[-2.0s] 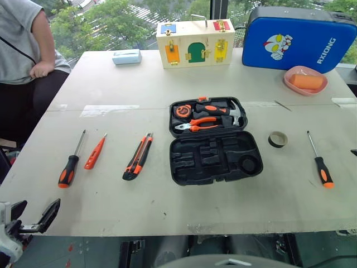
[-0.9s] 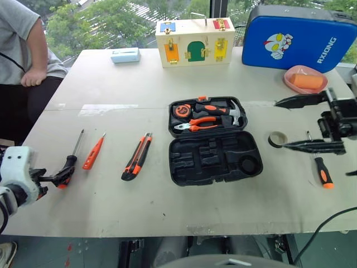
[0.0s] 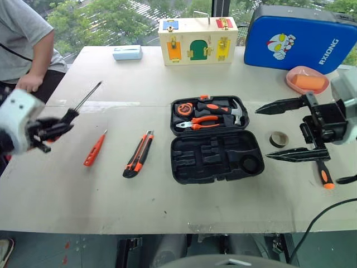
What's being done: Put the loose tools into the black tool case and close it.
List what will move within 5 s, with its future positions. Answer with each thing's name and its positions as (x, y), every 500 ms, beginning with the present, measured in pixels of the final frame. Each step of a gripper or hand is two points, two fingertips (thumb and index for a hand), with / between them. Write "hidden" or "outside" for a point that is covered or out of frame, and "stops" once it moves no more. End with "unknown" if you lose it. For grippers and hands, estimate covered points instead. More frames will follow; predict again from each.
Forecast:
black and orange screwdriver: (70, 116) (194, 133) (198, 140) stops
black and orange screwdriver: (321, 164) (321, 164) (321, 164) (321, 164) (321, 164) (321, 164) (321, 164) (321, 164) (321, 164) (313, 162) (279, 154)
left gripper: (62, 119)/(74, 126) (183, 131)/(186, 142) (191, 137)/(193, 146) (195, 136)/(198, 142) (194, 135)/(196, 138) (195, 129)/(197, 135) (196, 112)/(197, 130) (213, 121)/(214, 148) (210, 128)/(211, 157) (208, 127)/(210, 155) (192, 132)/(196, 160)
right gripper: (255, 112)/(265, 155) (269, 125)/(270, 161) (276, 125)/(272, 160) (276, 126)/(273, 161) (277, 126)/(273, 160) (287, 130)/(279, 160) (329, 138)/(308, 159) (352, 164)/(327, 180) (329, 163)/(305, 168) (317, 163)/(305, 164) (283, 152)/(277, 157)
person's hand: (16, 88)/(18, 93) (0, 84)/(0, 96) (7, 79)/(2, 92) (11, 84)/(4, 93) (12, 83)/(4, 92) (15, 83)/(8, 92) (12, 84)/(6, 93) (9, 87)/(3, 95) (12, 85)/(6, 93) (11, 86)/(5, 94) (7, 87)/(3, 95)

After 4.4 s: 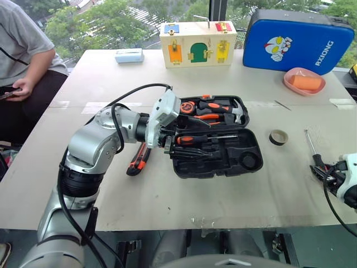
black and orange screwdriver: (320, 163) (286, 155) (252, 148) (225, 141) (223, 144) (223, 144) (223, 144) (223, 144) stops
left gripper: (211, 126)/(213, 155) (195, 131)/(199, 159) (179, 135)/(185, 163) (165, 138)/(173, 165) (165, 136)/(172, 163) (165, 133)/(172, 160) (164, 133)/(172, 160) (154, 140)/(164, 164) (111, 168)/(129, 184) (67, 196)/(93, 203) (42, 196)/(72, 200)
right gripper: (324, 165)/(310, 166) (289, 154)/(282, 159) (255, 144)/(254, 152) (228, 135)/(232, 146) (223, 135)/(226, 154) (212, 136)/(213, 146) (210, 141)/(211, 145) (210, 138)/(211, 145) (211, 128)/(216, 147) (212, 118)/(220, 149) (212, 112)/(222, 151)
person's hand: (12, 86)/(6, 94) (8, 87)/(4, 95) (3, 88)/(2, 97) (0, 89)/(0, 98) (0, 88)/(0, 98) (0, 89)/(0, 99) (0, 90)/(0, 101) (0, 91)/(0, 100) (0, 92)/(1, 100) (0, 93)/(2, 99) (4, 89)/(3, 97)

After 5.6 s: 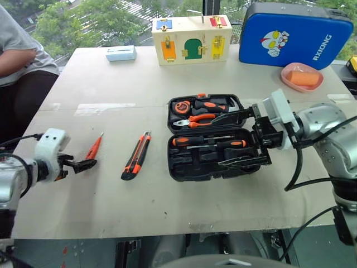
orange voltage tester pen: (94, 151) (94, 145) (150, 136) (183, 144) (196, 153) (193, 153) (193, 152) (194, 151) stops
left gripper: (74, 157)/(97, 161) (92, 147)/(97, 149) (144, 133)/(147, 141) (177, 141)/(179, 149) (190, 149)/(191, 157) (188, 148)/(189, 157) (190, 143)/(191, 157) (190, 140)/(191, 155) (189, 147)/(189, 150) stops
right gripper: (210, 122)/(218, 163) (214, 123)/(219, 164) (235, 143)/(243, 179) (234, 143)/(239, 179) (235, 143)/(238, 180) (237, 143)/(239, 179) (236, 142)/(238, 178) (235, 143)/(237, 178) (234, 143)/(236, 178) (234, 142)/(234, 176) (235, 141)/(233, 175)

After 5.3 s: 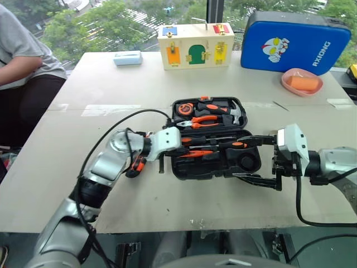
orange and black utility knife: (138, 157) (142, 155) (142, 155) (142, 159) (164, 167) (186, 175) (202, 172) (205, 167) stops
left gripper: (189, 150)/(189, 152) (118, 177)/(133, 184) (95, 179)/(118, 188) (136, 157)/(154, 165) (158, 162)/(168, 174) (179, 168)/(182, 183) (197, 164)/(196, 181) (202, 159)/(200, 178) (202, 158)/(201, 168) (202, 162)/(201, 166) (196, 151)/(197, 163)
right gripper: (235, 140)/(232, 174) (226, 136)/(226, 170) (219, 134)/(222, 171) (222, 140)/(225, 179) (236, 150)/(237, 189) (249, 160)/(250, 200) (255, 164)/(253, 204) (251, 159)/(248, 197) (249, 155)/(246, 193) (249, 154)/(246, 191) (285, 157)/(276, 187)

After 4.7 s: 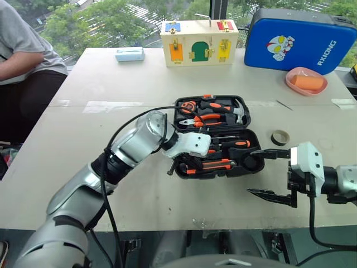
roll of black tape: (278, 138) (278, 138) (278, 138) (278, 138) (278, 138) (270, 143) (248, 159) (250, 159) (247, 161) (248, 158) (250, 159)
left gripper: (202, 165)/(201, 169) (192, 142)/(194, 158) (186, 126)/(189, 152) (190, 123)/(195, 152) (192, 121)/(198, 151) (193, 128)/(197, 160) (196, 144)/(198, 177) (197, 141)/(199, 174) (197, 139)/(199, 169) (197, 137)/(199, 168) (197, 136)/(200, 167)
right gripper: (249, 154)/(247, 189) (309, 159)/(296, 186) (351, 156)/(331, 175) (303, 142)/(292, 154) (275, 135)/(269, 143) (265, 143)/(262, 149) (244, 161)/(241, 169) (248, 162)/(244, 169) (242, 154)/(245, 180) (245, 162)/(246, 167) (252, 163)/(251, 169)
person's hand: outside outside outside outside outside outside outside outside (27, 84)/(30, 90) (20, 90)/(24, 98) (21, 92)/(26, 99)

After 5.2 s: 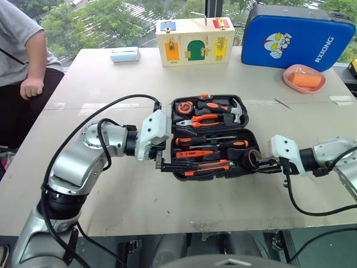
black and orange screwdriver: (200, 140) (200, 140) (200, 140) (200, 140) (199, 144) (199, 152) (200, 159) (201, 159) (201, 159) (200, 153) (196, 140)
black and orange screwdriver: (225, 145) (225, 145) (225, 145) (225, 145) (225, 150) (226, 158) (227, 166) (229, 167) (229, 167) (226, 161) (221, 148)
orange voltage tester pen: (195, 154) (195, 154) (195, 154) (195, 154) (194, 157) (194, 166) (194, 174) (195, 174) (195, 174) (193, 167) (190, 154)
orange and black utility knife: (205, 168) (205, 168) (205, 168) (205, 168) (203, 172) (203, 182) (203, 191) (205, 192) (205, 192) (202, 184) (197, 169)
roll of black tape: (252, 160) (250, 160) (249, 161) (249, 161) (249, 167) (250, 178) (252, 188) (253, 189) (253, 189) (250, 182) (243, 167)
black tool case: (213, 138) (213, 138) (213, 138) (213, 138) (213, 142) (214, 150) (215, 159) (217, 159) (217, 159) (215, 150) (210, 132)
left gripper: (197, 135)/(200, 166) (196, 135)/(200, 166) (177, 141)/(180, 160) (158, 149)/(158, 151) (166, 151)/(167, 154) (157, 158)/(161, 164) (147, 164)/(154, 175) (155, 146)/(163, 153) (169, 138)/(172, 143) (175, 127)/(175, 130) (170, 114)/(171, 118)
right gripper: (254, 164)/(253, 170) (253, 156)/(252, 172) (256, 140)/(257, 159) (261, 135)/(261, 139) (259, 147)/(260, 152) (269, 154)/(269, 161) (279, 160)/(279, 170) (270, 143)/(269, 154) (258, 134)/(258, 140) (250, 122)/(250, 125) (248, 108)/(247, 112)

